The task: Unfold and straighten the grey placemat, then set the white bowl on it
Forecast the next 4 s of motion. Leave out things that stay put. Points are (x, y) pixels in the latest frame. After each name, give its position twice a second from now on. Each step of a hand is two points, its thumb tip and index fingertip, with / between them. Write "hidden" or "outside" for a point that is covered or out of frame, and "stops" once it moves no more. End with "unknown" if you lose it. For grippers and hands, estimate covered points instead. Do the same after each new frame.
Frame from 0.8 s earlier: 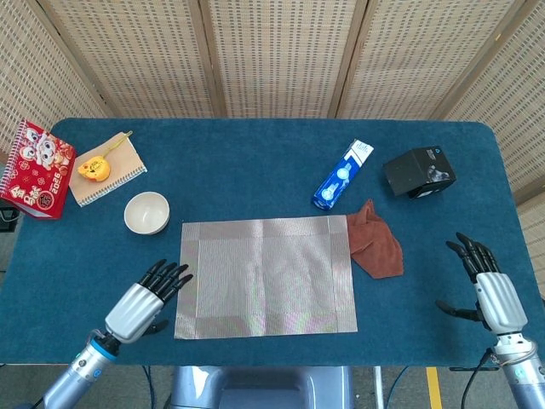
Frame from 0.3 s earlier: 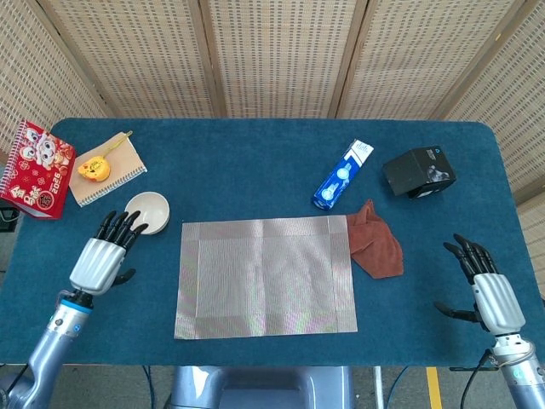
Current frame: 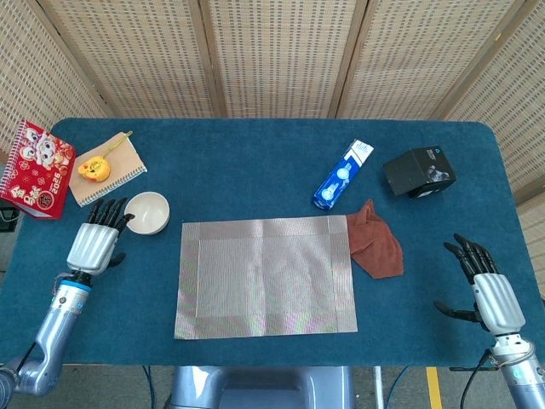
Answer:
white bowl: (146, 213) (146, 213) (146, 213) (148, 214) (161, 227) (194, 238) (234, 245) (268, 253) (276, 259)
left robot hand: (124, 255)/(134, 216) (128, 242)/(134, 216) (135, 233)/(138, 227) (136, 233)/(139, 227) (149, 235)/(152, 231) (177, 239)/(181, 234) (220, 246)/(225, 242) (254, 257)/(260, 253) (246, 271)/(259, 253)
right robot hand: (434, 303)/(444, 244) (434, 303)/(443, 244) (437, 302)/(445, 243) (435, 304)/(444, 243) (435, 304)/(444, 244) (436, 303)/(447, 243) (440, 301)/(452, 240) stops

